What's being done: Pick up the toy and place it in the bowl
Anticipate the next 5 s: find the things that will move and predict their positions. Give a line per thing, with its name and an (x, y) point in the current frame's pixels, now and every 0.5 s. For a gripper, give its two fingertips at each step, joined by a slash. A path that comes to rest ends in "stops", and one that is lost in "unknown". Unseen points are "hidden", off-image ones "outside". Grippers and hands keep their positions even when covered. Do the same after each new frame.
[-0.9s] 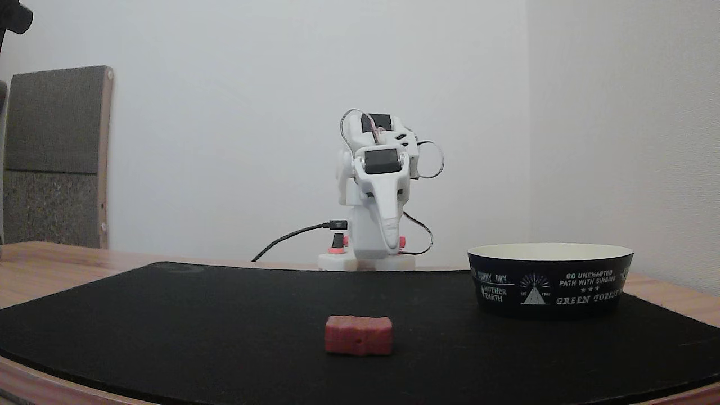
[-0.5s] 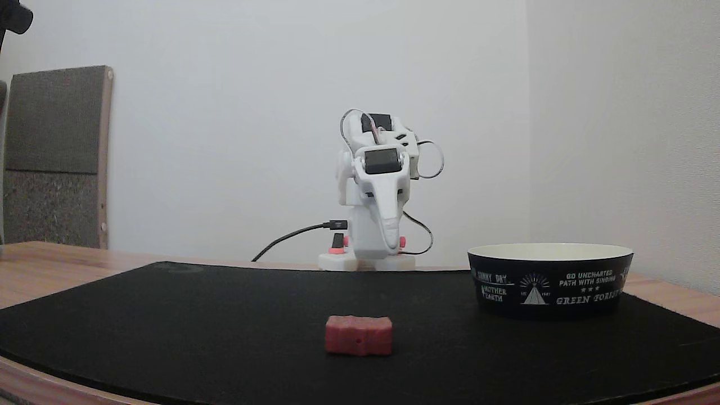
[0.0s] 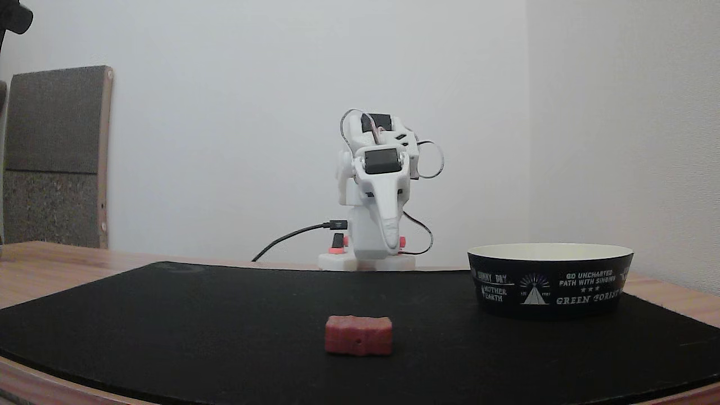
red toy block: (359, 335) (359, 335) (359, 335) (359, 335) (359, 335) (359, 335) (359, 335) (359, 335) (362, 331) (363, 325) (432, 220)
white robot gripper: (393, 247)/(390, 249) (393, 247)/(390, 249) (375, 196)/(381, 252) (372, 191)/(378, 223) (380, 211)/(379, 223) (286, 256)/(308, 281) (337, 278)/(340, 304) (350, 312)/(353, 324) (355, 334)/(357, 333) (353, 340)/(357, 332) (426, 230)/(423, 227)

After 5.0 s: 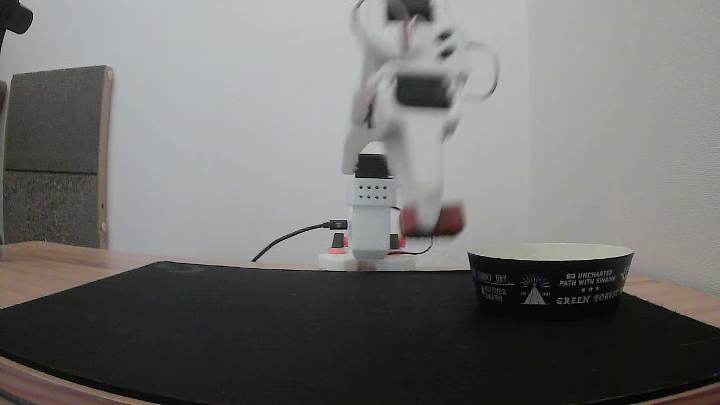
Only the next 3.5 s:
red toy block: (432, 220) (550, 119) (507, 242) hidden hidden hidden hidden hidden
white robot gripper: (426, 230)/(423, 227) (561, 117)/(534, 132) (503, 233)/(486, 235) (462, 118)/(445, 159) (380, 167)/(381, 188) (369, 204)/(371, 222) (364, 215)/(368, 234) (359, 220)/(363, 241)

